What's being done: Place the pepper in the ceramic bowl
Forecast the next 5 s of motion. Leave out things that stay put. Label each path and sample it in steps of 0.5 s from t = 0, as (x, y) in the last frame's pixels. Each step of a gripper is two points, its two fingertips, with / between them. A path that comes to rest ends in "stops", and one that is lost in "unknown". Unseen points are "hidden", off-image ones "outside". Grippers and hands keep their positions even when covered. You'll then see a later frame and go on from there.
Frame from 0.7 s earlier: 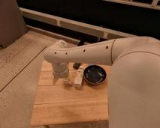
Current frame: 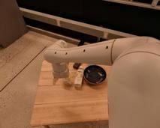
robot's right gripper: (56, 84)/(71, 83) (56, 84)/(71, 83) (56, 84)/(71, 83) (56, 83)/(72, 81) (57, 70)/(71, 69) (59, 67)/(74, 65) (61, 66)/(75, 64) (62, 61)/(75, 60) (66, 61)/(78, 61) (64, 61)/(75, 61) (62, 62)/(73, 61)

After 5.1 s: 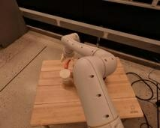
red chili pepper: (67, 64) (67, 64) (67, 64) (67, 64) (67, 64) (66, 64) (67, 62) (69, 59) (76, 60) (84, 66) (92, 74)
robot's right gripper: (62, 62)/(73, 61) (63, 62)/(73, 61) (64, 64)/(75, 62) (62, 63)/(73, 61) (59, 67)/(69, 64) (64, 66)/(68, 64) (67, 63)/(68, 63) (68, 56)/(69, 56) (76, 58)/(77, 58) (86, 64)/(86, 64) (93, 73)/(94, 73)

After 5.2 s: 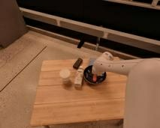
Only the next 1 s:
robot's right gripper: (94, 73)/(95, 74) (91, 72)/(97, 74) (88, 71)/(102, 75)

